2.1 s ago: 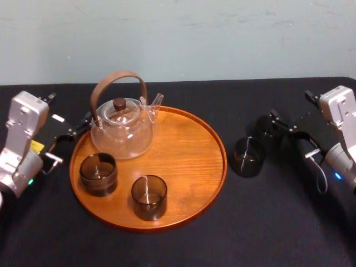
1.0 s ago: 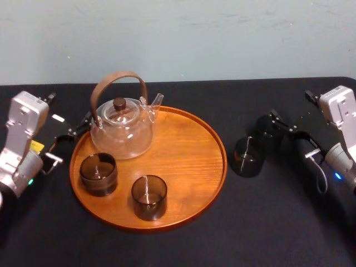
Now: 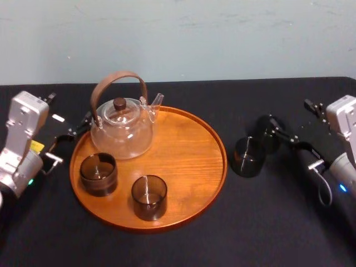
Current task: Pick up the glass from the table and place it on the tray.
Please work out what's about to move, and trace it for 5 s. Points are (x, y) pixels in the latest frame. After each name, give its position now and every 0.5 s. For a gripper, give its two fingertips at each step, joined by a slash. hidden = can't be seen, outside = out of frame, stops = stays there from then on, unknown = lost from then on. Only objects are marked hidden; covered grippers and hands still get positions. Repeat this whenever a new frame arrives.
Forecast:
robot's right gripper: (273, 117)/(305, 100) (265, 141)/(296, 122) (251, 158)/(280, 138) (245, 161)/(273, 143) (244, 163)/(272, 146) (241, 169)/(268, 152) (240, 167)/(267, 151) (237, 161)/(263, 145) (233, 157)/(259, 141) (228, 157)/(254, 142) (230, 156)/(253, 142)

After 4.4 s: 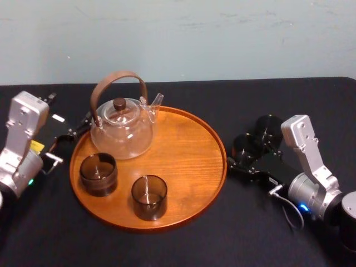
smoked glass cup: (246, 154) (246, 154) (245, 154) (246, 154) (237, 157) (221, 161) (210, 164) (200, 167) (194, 170) (191, 172) (191, 175)
robot's right gripper: (228, 157)/(254, 142) (229, 156)/(253, 142) (230, 156)/(253, 143) (231, 157)/(254, 142) (220, 160)/(243, 144) (204, 166)/(226, 147) (187, 172)/(209, 151) (181, 174)/(202, 153) (178, 176)/(199, 156) (176, 178)/(197, 158) (175, 180)/(198, 157)

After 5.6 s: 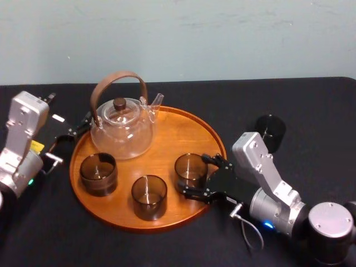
robot's right gripper: (178, 178)/(202, 155) (190, 172)/(215, 149) (206, 168)/(232, 146) (228, 157)/(254, 139) (247, 145)/(274, 132) (256, 142)/(284, 131) (260, 142)/(288, 131) (262, 139)/(290, 129) (259, 135)/(288, 125) (258, 127)/(285, 118) (253, 125)/(281, 115)

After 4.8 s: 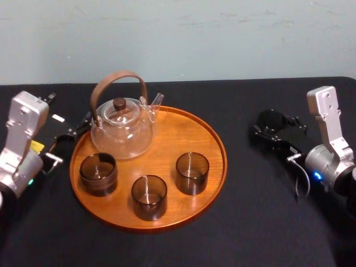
smoked glass cup: (270, 129) (269, 128) (270, 128) (260, 123) (249, 120) (235, 120) (221, 120) (212, 118) (206, 118) (202, 122) (200, 126)
robot's right gripper: (256, 125)/(283, 115) (254, 124)/(280, 116) (255, 124)/(280, 116) (249, 122)/(273, 112) (232, 120)/(255, 104) (215, 120)/(237, 104) (205, 122)/(226, 105) (196, 121)/(216, 102) (190, 123)/(209, 103) (185, 128)/(202, 108) (185, 131)/(203, 111)

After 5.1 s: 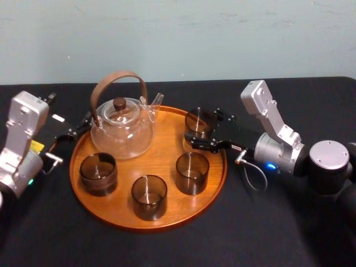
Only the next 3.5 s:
smoked glass cup: (200, 127) (198, 132) (196, 137) (195, 141) stops
robot's right gripper: (185, 131)/(202, 111) (185, 131)/(203, 111) (184, 132)/(204, 110) (184, 132)/(204, 110) (187, 128)/(206, 106) (195, 118)/(216, 95) (223, 120)/(246, 97) (248, 123)/(274, 104)

